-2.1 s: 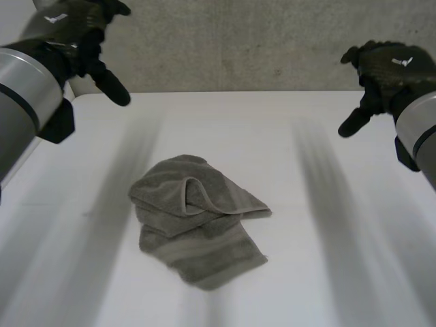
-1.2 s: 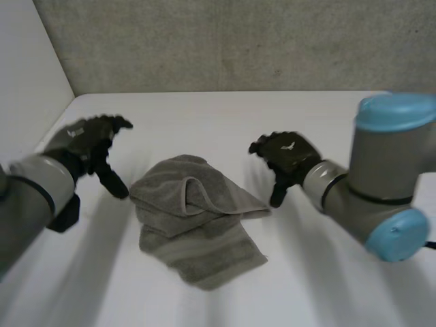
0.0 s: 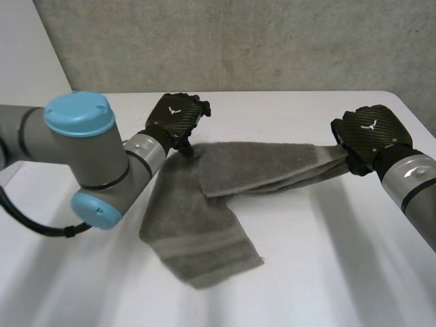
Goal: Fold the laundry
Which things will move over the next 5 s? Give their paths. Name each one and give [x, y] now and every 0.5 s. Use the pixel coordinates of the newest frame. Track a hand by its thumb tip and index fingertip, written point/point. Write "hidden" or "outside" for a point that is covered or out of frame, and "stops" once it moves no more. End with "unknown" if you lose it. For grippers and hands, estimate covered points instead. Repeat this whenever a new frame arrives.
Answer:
gray towel: [223, 198] [225, 199] [225, 202] [225, 202] [238, 191] [253, 176] [246, 174] [243, 164] [240, 154] [239, 166] [236, 168]
left robot hand: [190, 153]/[208, 113] [198, 242]/[223, 193] [217, 283]/[243, 236] [224, 277]/[246, 237] [216, 244]/[233, 213] [156, 176]/[167, 155] [101, 145]/[109, 128] [117, 158]/[126, 140] [132, 171]/[142, 152] [133, 217]/[147, 191] [146, 243]/[163, 206]
right robot hand: [349, 161]/[339, 142] [357, 164]/[347, 147] [356, 172]/[346, 155] [355, 174]/[345, 157] [366, 164]/[356, 148] [397, 147]/[386, 131] [403, 151]/[391, 136] [369, 168]/[358, 152] [336, 186]/[324, 168] [364, 186]/[351, 169] [397, 168]/[386, 151]

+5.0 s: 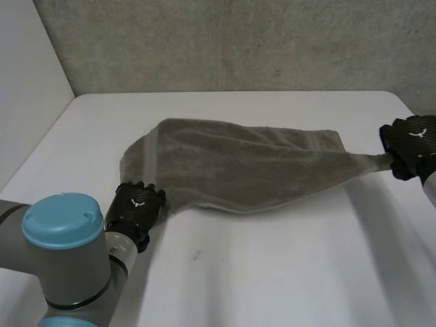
gray towel: [236, 168] [240, 176] [240, 177] [243, 184] [249, 197] [255, 209] [261, 175] [253, 55] [248, 166] [266, 189] [268, 190]
left robot hand: [146, 243]/[163, 206] [142, 240]/[159, 204] [138, 239]/[153, 210] [136, 239]/[149, 211] [128, 242]/[140, 217] [122, 242]/[135, 221] [124, 235]/[142, 215] outside [111, 201]/[128, 171] [102, 240]/[131, 201] [120, 225]/[144, 191]
right robot hand: [397, 168]/[386, 151] [404, 177]/[394, 157] [400, 183]/[390, 162] [399, 196]/[387, 176] [401, 215]/[386, 198] [404, 230]/[386, 214] [410, 225]/[392, 211] outside [376, 195]/[361, 179] [407, 214]/[390, 199] [399, 206]/[383, 189]

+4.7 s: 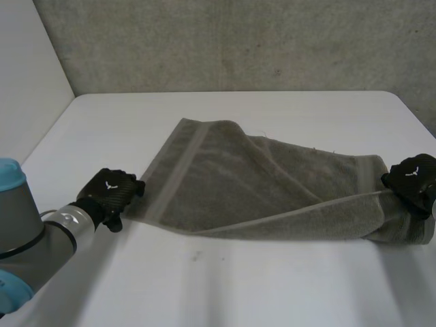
gray towel: [268, 188] [268, 191] [269, 193] [269, 194] [269, 199] [269, 201] [261, 188] [263, 185] [263, 185] [261, 185] [269, 187]
left robot hand: [116, 228]/[142, 192] [122, 223]/[145, 190] [128, 215]/[148, 190] [130, 207]/[144, 190] [122, 209]/[138, 191] [125, 202]/[140, 186] [135, 171]/[146, 157] [125, 158]/[144, 117] [118, 166]/[132, 104] [114, 172]/[124, 107] [110, 174]/[120, 110]
right robot hand: [402, 200]/[386, 183] [397, 210]/[380, 194] [394, 218]/[377, 202] [395, 220]/[378, 205] [402, 214]/[386, 199] [407, 194]/[393, 179] [372, 160]/[362, 144] [389, 124]/[378, 96] [410, 188]/[389, 148] [407, 207]/[388, 175] [399, 208]/[385, 186]

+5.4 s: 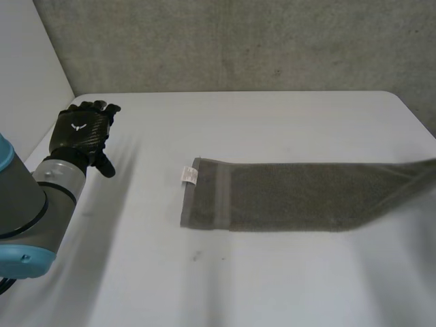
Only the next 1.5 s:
gray towel: [310, 194] [292, 194] [275, 194] [258, 194]
left robot hand: [110, 174]/[119, 109] [114, 179]/[124, 114] [118, 184]/[129, 120] [122, 189]/[134, 125]

